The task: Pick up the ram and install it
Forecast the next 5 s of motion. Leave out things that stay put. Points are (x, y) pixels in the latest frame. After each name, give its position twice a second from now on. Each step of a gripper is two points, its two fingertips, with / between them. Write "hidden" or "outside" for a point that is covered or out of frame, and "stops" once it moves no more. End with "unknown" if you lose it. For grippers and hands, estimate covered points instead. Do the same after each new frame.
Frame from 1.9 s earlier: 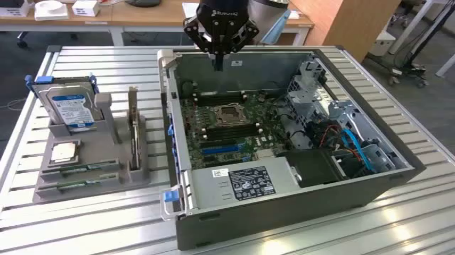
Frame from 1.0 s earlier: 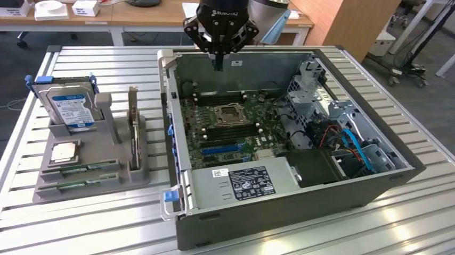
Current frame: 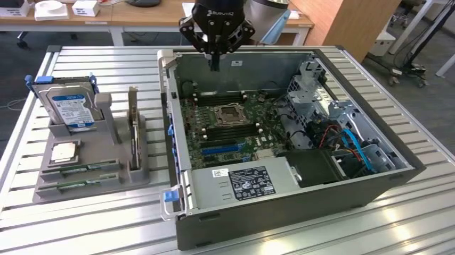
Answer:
black Robotiq gripper: (213, 70)/(217, 70) (206, 71)/(210, 71) (199, 71)/(204, 71) (193, 72)/(197, 72) (186, 72)/(190, 72) (178, 73)/(182, 73) (168, 74)/(173, 74) (163, 74)/(167, 74) (156, 75)/(160, 75) (149, 75)/(153, 75) (141, 76)/(146, 76)

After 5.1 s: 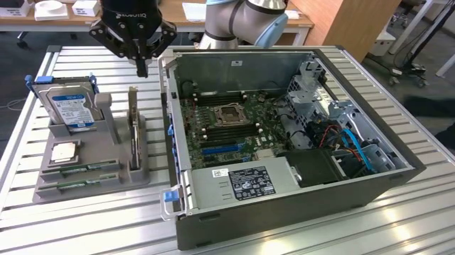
black Robotiq gripper: (140, 76)/(145, 76) (132, 77)/(137, 77) (125, 77)/(130, 77) (117, 78)/(122, 78) (110, 79)/(115, 79) (104, 80)/(109, 80) (97, 80)/(102, 80) (90, 81)/(95, 81) (83, 81)/(88, 81) (76, 82)/(81, 82) (72, 82)/(77, 82)

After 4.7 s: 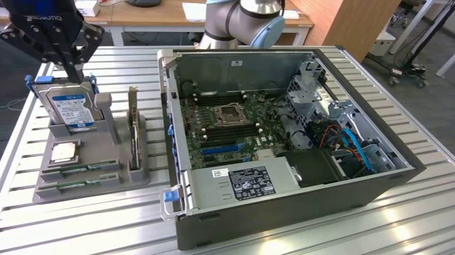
black Robotiq gripper: (73, 82)/(78, 82) (70, 83)/(75, 83) (68, 83)/(73, 83) (65, 83)/(70, 83) (64, 85)/(69, 85) (63, 86)/(68, 86) (62, 88)/(67, 88) (62, 90)/(67, 90) stops

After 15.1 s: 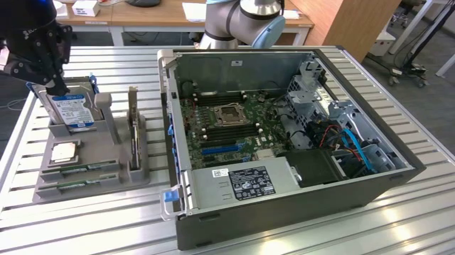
black Robotiq gripper: (59, 95)/(63, 92) (59, 95)/(62, 92) (58, 95)/(61, 93) (58, 96)/(61, 93) (57, 96)/(60, 93) (57, 96)/(60, 93) (57, 96)/(59, 93) (56, 97)/(58, 94) (54, 97)/(57, 94) stops

